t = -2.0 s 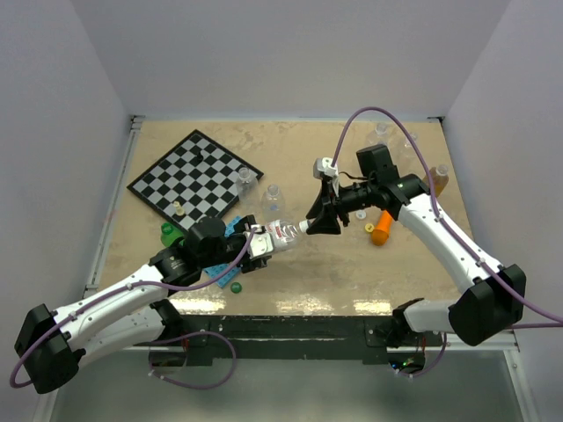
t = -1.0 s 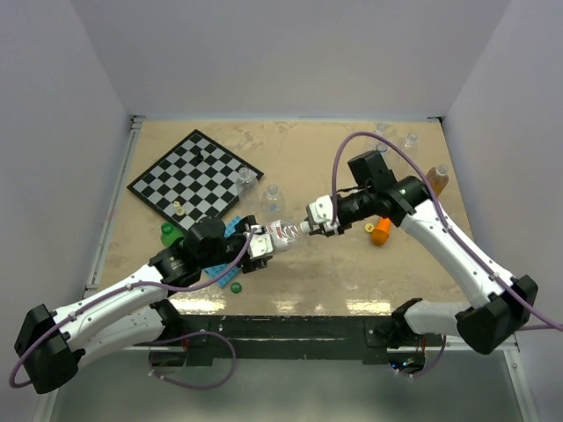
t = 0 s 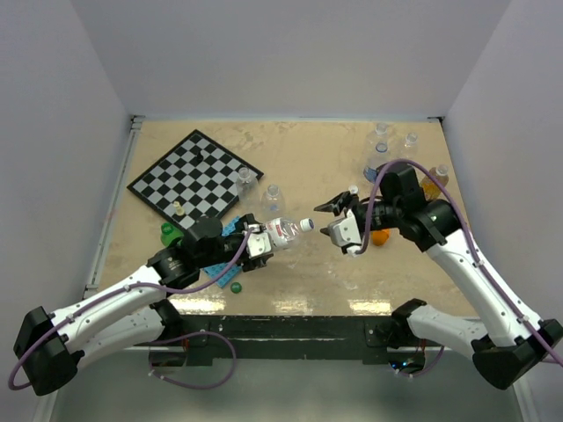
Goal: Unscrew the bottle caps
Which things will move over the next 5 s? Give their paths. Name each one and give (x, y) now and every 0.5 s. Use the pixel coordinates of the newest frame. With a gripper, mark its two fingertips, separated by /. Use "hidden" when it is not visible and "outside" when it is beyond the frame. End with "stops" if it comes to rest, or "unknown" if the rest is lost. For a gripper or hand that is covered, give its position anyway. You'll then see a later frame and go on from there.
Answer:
robot's right gripper: (320, 230)/(315, 210) (333, 234)/(331, 203) (328, 237)/(330, 204) (319, 239)/(320, 210) (310, 236)/(308, 216) (308, 236)/(306, 220) (306, 231)/(305, 224) (311, 232)/(307, 222) (315, 227)/(311, 219) (332, 238)/(324, 200) (324, 235)/(327, 198)

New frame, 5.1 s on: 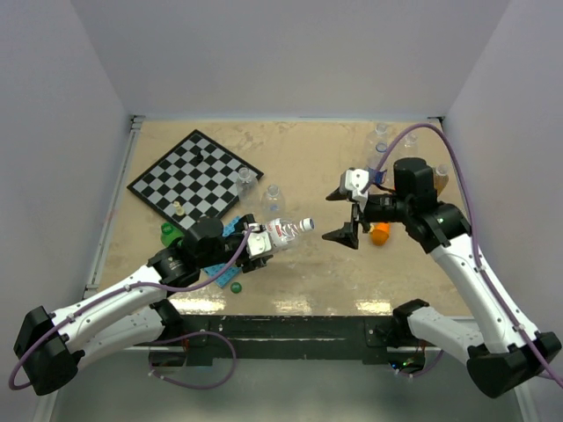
white and blue bottle cap: (307, 224) (306, 224) (306, 223) (305, 222) (306, 223) (314, 222) (318, 221) (324, 222) (329, 215) (324, 197) (316, 185)
robot's right gripper: (323, 235)/(326, 199) (315, 237)/(317, 207) (309, 238)/(310, 216) (306, 231)/(306, 214) (305, 228)/(305, 220) (310, 229)/(308, 218) (319, 227)/(313, 217) (324, 228)/(319, 218) (328, 216)/(328, 204) (323, 200)/(326, 190) (317, 185)/(321, 177)

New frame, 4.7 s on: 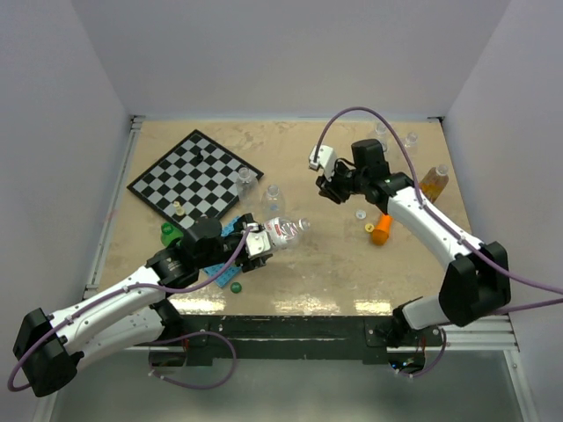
white and blue bottle cap: (322, 190) (312, 182) (305, 186) stops
robot's right gripper: (321, 192)/(325, 184) (313, 184)/(317, 177) (306, 189)/(310, 183) (304, 194)/(311, 185) (310, 186)/(318, 173) (327, 206)/(329, 185) (329, 243)/(321, 216) (329, 255)/(317, 223) (330, 260)/(317, 226) stops

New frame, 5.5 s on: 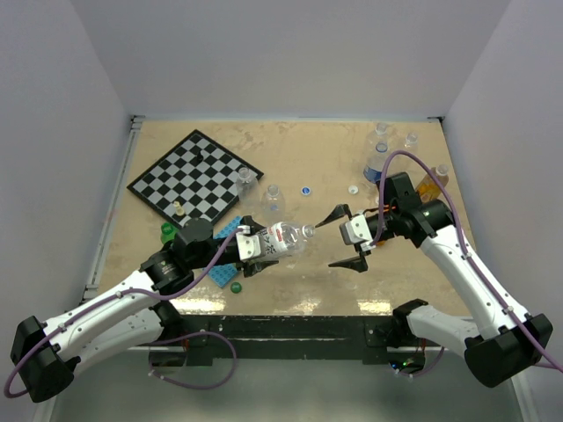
large clear bottle with white label: (280, 240) (280, 240) (280, 241) (280, 241) (280, 241) (281, 242) (282, 243) (283, 243) (283, 236) (282, 226) (282, 224)
robot's left gripper: (273, 232)/(278, 260) (273, 232)/(278, 261) (273, 233)/(278, 261) (273, 233)/(278, 261) (273, 233)/(278, 261) (274, 234)/(279, 262) (276, 235)/(280, 263) (279, 239)/(282, 267) (280, 231)/(287, 258) (282, 222)/(291, 249) (284, 221)/(292, 249)
robot's right gripper: (329, 264)/(316, 227) (328, 264)/(316, 227) (328, 265)/(315, 228) (328, 265)/(315, 228) (328, 265)/(315, 228) (328, 265)/(315, 228) (324, 262)/(310, 226) (313, 263)/(295, 228) (302, 252)/(287, 216) (296, 242)/(284, 204) (292, 237)/(284, 212)

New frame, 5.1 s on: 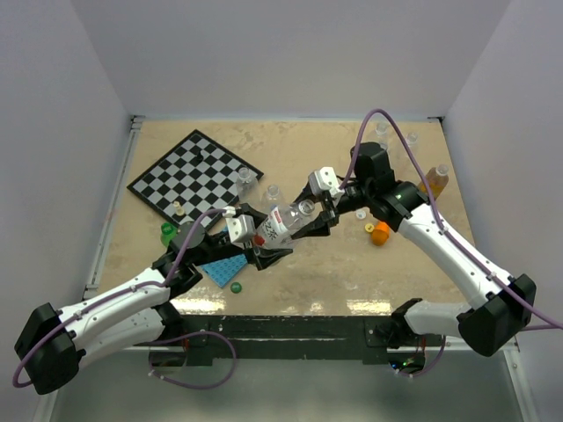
large clear bottle with white label: (282, 224) (297, 227) (311, 229) (314, 206) (316, 183) (317, 166) (315, 159) (312, 157) (312, 156) (313, 157) (315, 161)
robot's left gripper: (284, 221)/(292, 249) (285, 223)/(293, 251) (269, 212)/(283, 244) (257, 208)/(274, 241) stops
robot's right gripper: (291, 234)/(285, 214) (297, 238)/(290, 214) (325, 234)/(322, 210) (335, 213)/(340, 190) (328, 186)/(336, 165) (323, 169)/(332, 150) (320, 164)/(330, 145) (317, 162)/(327, 144) (314, 162)/(324, 146) (314, 156)/(325, 142) (315, 162)/(326, 148)

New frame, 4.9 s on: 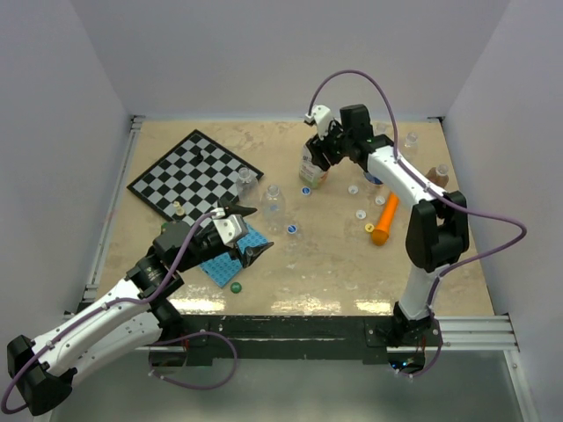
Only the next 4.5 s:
robot's left gripper: (256, 210)/(273, 241) (256, 210)/(273, 242) (257, 210)/(273, 242) (256, 210)/(273, 241) (256, 210)/(273, 242) (256, 210)/(272, 242) (256, 210)/(272, 242) (255, 210)/(272, 241) (251, 206)/(270, 238) (237, 204)/(260, 231)
robot's right gripper: (315, 161)/(326, 148) (315, 162)/(327, 149) (315, 162)/(327, 149) (312, 165)/(330, 146) (317, 154)/(337, 132) (329, 151)/(352, 125) (348, 156)/(374, 127) (366, 166)/(396, 135) (374, 181)/(407, 152) (391, 173)/(431, 154)

